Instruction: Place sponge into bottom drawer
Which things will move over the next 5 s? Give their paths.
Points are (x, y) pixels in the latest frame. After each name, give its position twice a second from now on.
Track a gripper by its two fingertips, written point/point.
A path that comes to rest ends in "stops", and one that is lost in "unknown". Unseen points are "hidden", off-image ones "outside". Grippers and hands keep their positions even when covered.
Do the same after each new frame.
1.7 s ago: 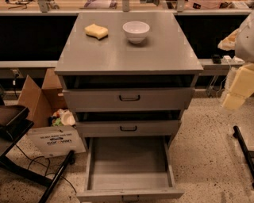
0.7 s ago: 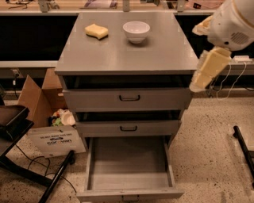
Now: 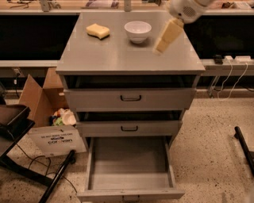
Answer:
robot gripper: (157, 54)/(155, 50) (149, 47)/(147, 43) (141, 39)/(140, 35) (131, 32)/(130, 28) (117, 25)/(117, 21) (104, 22)/(104, 17) (96, 27)/(96, 22) (88, 33)/(89, 27) (85, 35)/(86, 29) stops

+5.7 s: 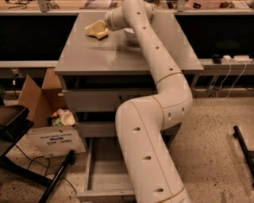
yellow sponge: (96, 31) (96, 31) (96, 31) (93, 31) (91, 31) (90, 31) (90, 31) (90, 30) (89, 24) (106, 22) (128, 17)
robot gripper: (86, 34)/(87, 28) (83, 35)/(85, 30) (82, 38)/(84, 33) (84, 38)/(86, 32) (86, 38)/(88, 32) (87, 37)/(89, 31) (87, 36)/(90, 31) (88, 35)/(90, 29) (91, 29)/(92, 23) (111, 26)/(111, 20) (135, 20)/(134, 14)

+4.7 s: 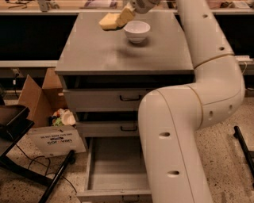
yellow sponge: (112, 22) (136, 15) (161, 9) hidden hidden (134, 92) (132, 101) (128, 122) (124, 142) (123, 167) (121, 175)
robot gripper: (117, 25)/(117, 19) (144, 18)/(142, 11) (171, 11)/(168, 3) outside outside (138, 99)/(137, 90) (135, 107)/(135, 100) (130, 127)/(130, 121) (125, 147)/(126, 141) (125, 171)/(126, 165) (122, 179)/(123, 174)

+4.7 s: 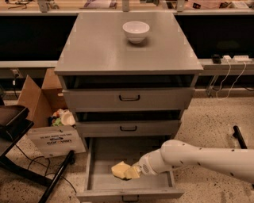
yellow sponge: (123, 170) (120, 177) (116, 179) (113, 176) (111, 170) (112, 170) (119, 173) (123, 175) (121, 174) stops
robot gripper: (125, 175)/(125, 169) (121, 181)/(122, 176) (118, 182)/(118, 177) (115, 179)/(115, 174) (113, 172)/(113, 168) (113, 172)/(113, 168) (110, 172)/(111, 168) (107, 171)/(108, 168) (108, 173)/(109, 169) (108, 180)/(109, 175) (107, 196)/(108, 190)

